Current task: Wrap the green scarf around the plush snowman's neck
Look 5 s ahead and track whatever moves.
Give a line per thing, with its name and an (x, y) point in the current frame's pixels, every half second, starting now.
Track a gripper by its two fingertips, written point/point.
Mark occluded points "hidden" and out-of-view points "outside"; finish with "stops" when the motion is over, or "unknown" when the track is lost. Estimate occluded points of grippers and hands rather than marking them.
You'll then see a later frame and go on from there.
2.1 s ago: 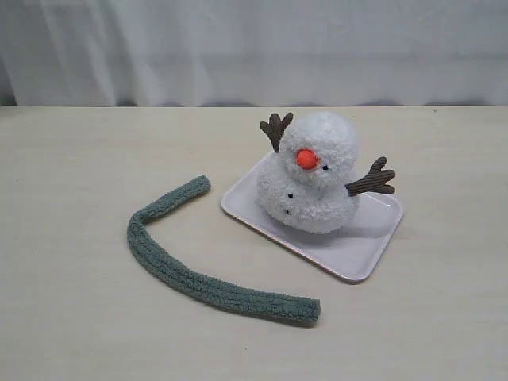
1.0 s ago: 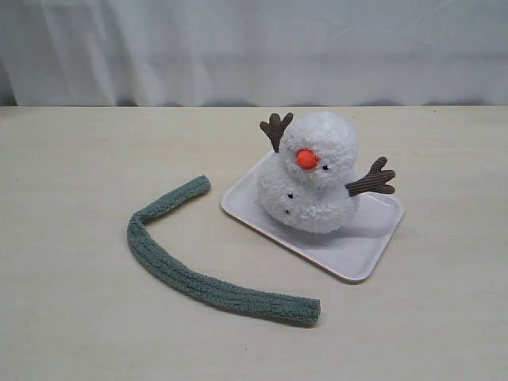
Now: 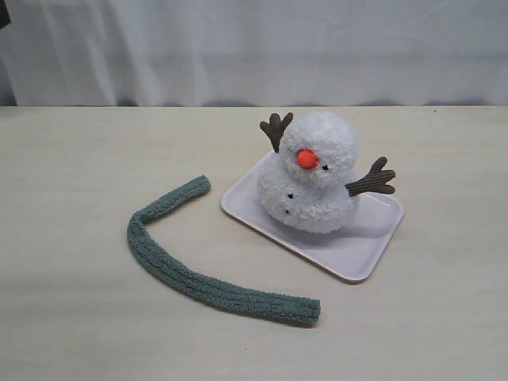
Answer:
green scarf: (200, 271) (200, 271) (200, 271) (201, 271) (205, 268) (214, 244) (245, 172) (277, 142) (295, 151) (309, 144) (312, 156)
robot's left gripper: outside (22, 97)/(22, 97) (120, 226)/(120, 226) (183, 234)/(161, 285) (176, 254)/(170, 269) (182, 227)/(182, 228) (223, 102)/(222, 103) (285, 58)/(285, 59) (322, 83)/(322, 84) (356, 52)/(356, 53) (338, 101)/(337, 102)

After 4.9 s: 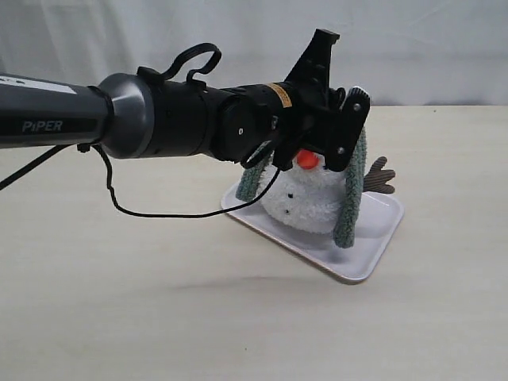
robot's left gripper: (338, 99)/(338, 99) (337, 104)/(337, 105) (342, 85)/(334, 114) (337, 65)/(334, 113) (342, 68)/(343, 74) (238, 21)/(238, 21) outside (39, 91)/(39, 91) outside outside outside

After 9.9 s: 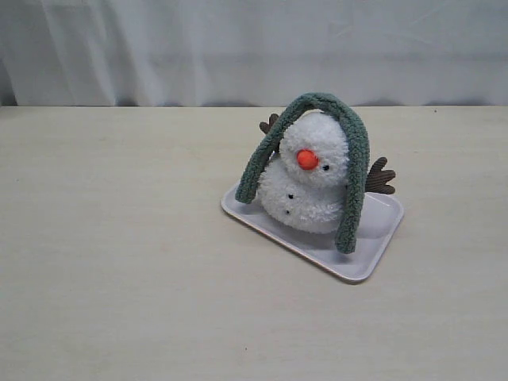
robot's right gripper: outside outside outside outside outside outside outside outside outside (314, 90)/(343, 82) (319, 115)/(347, 104)

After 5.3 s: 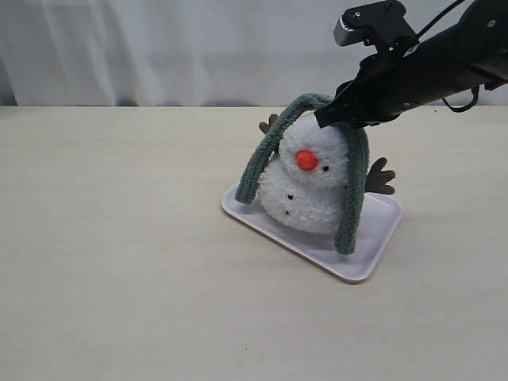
green scarf: (310, 161) (313, 149) (312, 160) (311, 170) (310, 175) (310, 175) (308, 178) (307, 183) (306, 187) stops
robot's right gripper: (326, 120)/(340, 114) (339, 93)/(341, 92) (332, 134)/(335, 133) (338, 141)/(365, 135) (353, 132)/(382, 128) (339, 232)/(370, 225) (338, 246)/(346, 244) (329, 271)/(331, 270) (334, 272)/(336, 271) (313, 256)/(343, 245) (272, 210)/(301, 192)

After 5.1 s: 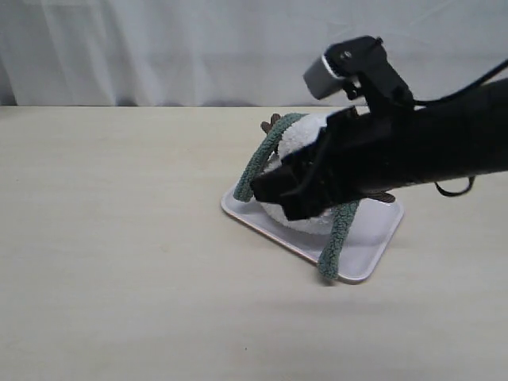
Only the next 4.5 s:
green scarf: (306, 187) (306, 187) (306, 187) (308, 192) (311, 198) stops
robot's right gripper: (252, 188)/(282, 166) (229, 66)/(232, 64) (296, 104)/(298, 102) (282, 141)/(284, 139) (279, 149)/(282, 148) (297, 111)/(299, 109) (296, 137)/(298, 135) (291, 133)/(293, 131) (225, 177)/(228, 134) (254, 209)/(243, 172)

